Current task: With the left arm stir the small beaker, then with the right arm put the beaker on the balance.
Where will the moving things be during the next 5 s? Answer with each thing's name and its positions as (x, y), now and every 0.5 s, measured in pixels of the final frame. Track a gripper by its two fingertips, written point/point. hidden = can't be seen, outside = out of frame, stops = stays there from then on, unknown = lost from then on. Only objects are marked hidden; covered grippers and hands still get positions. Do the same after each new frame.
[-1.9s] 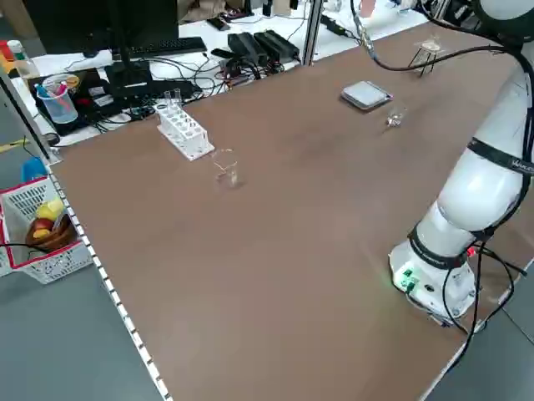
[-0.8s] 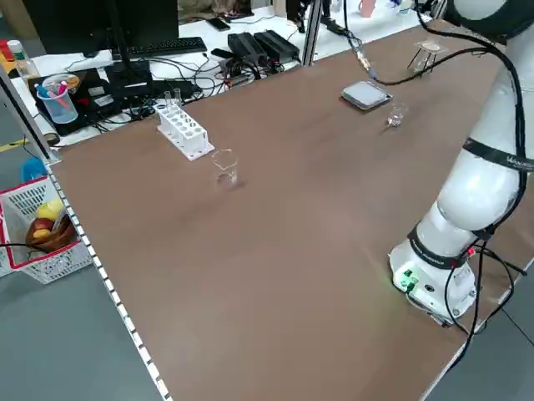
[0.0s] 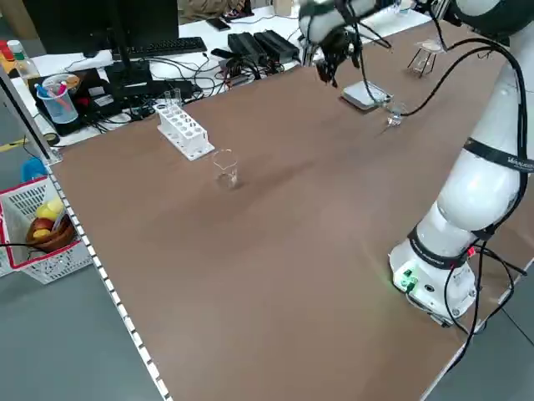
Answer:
left gripper: (335, 87)/(325, 80) (354, 94)/(343, 86) (369, 100)/(360, 91) (376, 104)/(368, 94) (383, 108)/(376, 98) (387, 109)/(379, 99) (390, 109)/(382, 100) (392, 109)/(385, 101) (390, 107)/(386, 102) stops

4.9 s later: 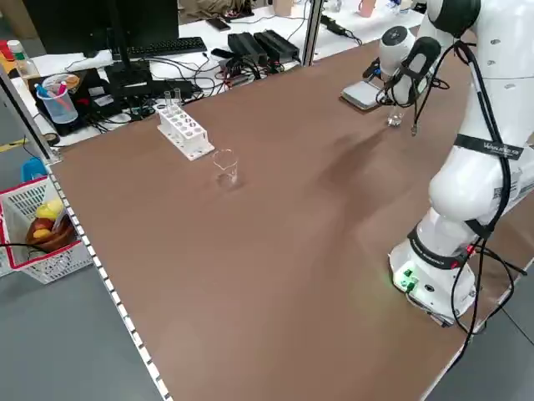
glass stirring rod: (392, 109) (393, 108) (394, 105) (395, 101) (394, 100) (393, 99) (392, 96) (389, 93) (393, 90) (396, 88) (403, 86)
left gripper: (389, 104)/(387, 103) (389, 103)/(388, 101) (392, 99)/(390, 97) (393, 95)/(392, 94) (392, 93)/(390, 91) (390, 91)/(389, 89) (388, 87)/(386, 86) (386, 82)/(384, 80) (392, 76)/(390, 75) (398, 71)/(395, 70) (409, 68)/(406, 67)

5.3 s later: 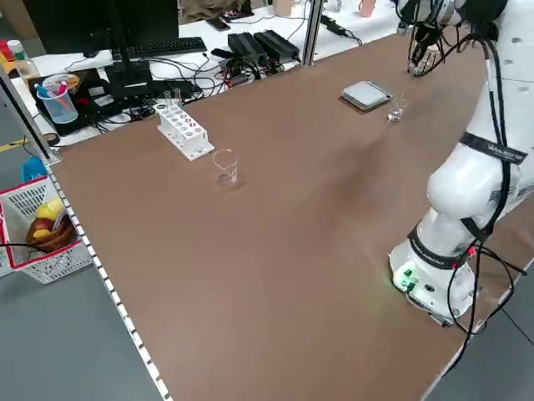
glass stirring rod: (406, 85) (406, 94) (404, 97) (401, 99) stops
left gripper: (416, 66)/(413, 65) (415, 79)/(412, 78) (411, 84)/(408, 82) (407, 86)/(404, 85) (408, 87)/(405, 86) (409, 88)/(406, 86) (410, 88)/(408, 86) (409, 88)/(407, 86) stops

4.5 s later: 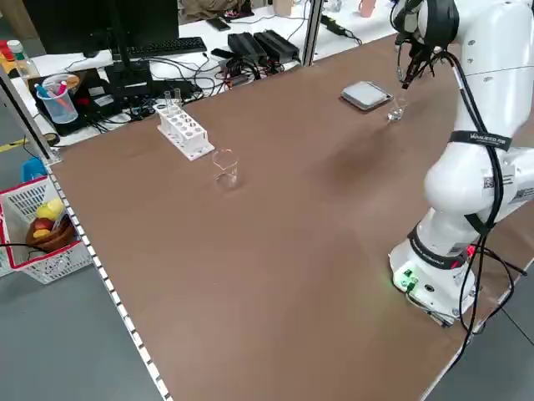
glass stirring rod: (400, 101) (401, 101) (401, 102) (401, 102) (402, 101) (403, 101) (404, 99) (403, 97) (402, 95) (405, 90) (410, 83)
left gripper: (406, 89)/(403, 88) (406, 90)/(404, 88) (407, 90)/(404, 88) (407, 90)/(405, 89) (408, 89)/(406, 88) (410, 88)/(407, 87) (410, 87)/(408, 85) (409, 84)/(407, 83) (408, 82)/(406, 80) (412, 75)/(409, 74) (418, 66)/(415, 64)

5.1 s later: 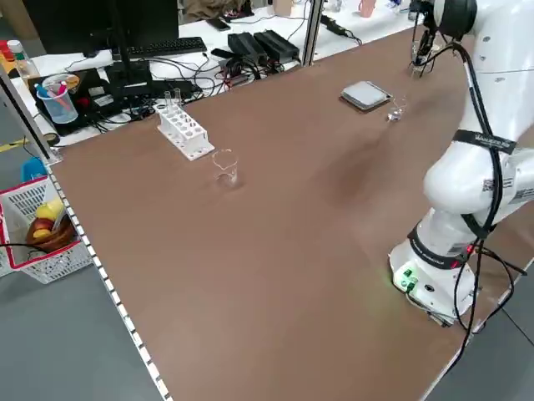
glass stirring rod: (411, 82) (373, 82) (336, 82) (297, 88) (252, 112) (223, 134) (222, 147) (223, 155) (224, 162) stops
left gripper: (419, 64)/(416, 63) (378, 64)/(378, 63) (338, 64)/(339, 63) (296, 68)/(299, 68) (248, 94)/(251, 93) (217, 116)/(221, 115) (216, 131)/(219, 130) (217, 140)/(220, 139) (218, 149)/(221, 148) (217, 153)/(222, 150) (215, 155)/(224, 150)

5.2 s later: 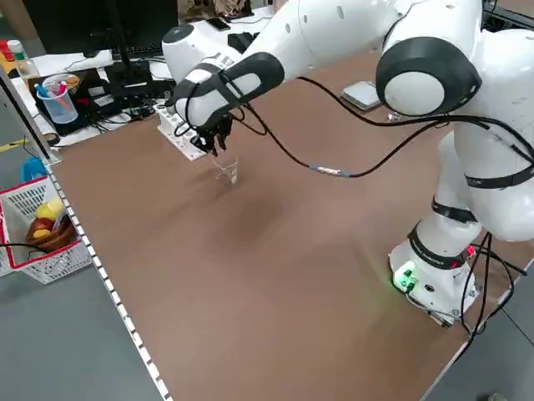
left gripper: (214, 155)/(224, 150) (206, 130)/(220, 124) (220, 95)/(240, 90) (243, 62)/(268, 57) (271, 32)/(299, 25) (276, 28)/(303, 21) (281, 23)/(308, 18) (285, 19)/(312, 14) (288, 20)/(314, 14) stops
right gripper: outside (409, 43)/(426, 53) (409, 53)/(426, 64) (409, 65)/(426, 75) (410, 74)/(426, 84) (407, 80)/(424, 91) (405, 87)/(421, 98) (402, 94)/(418, 105) (400, 95)/(416, 106) (398, 96)/(414, 107) (396, 96)/(411, 108)

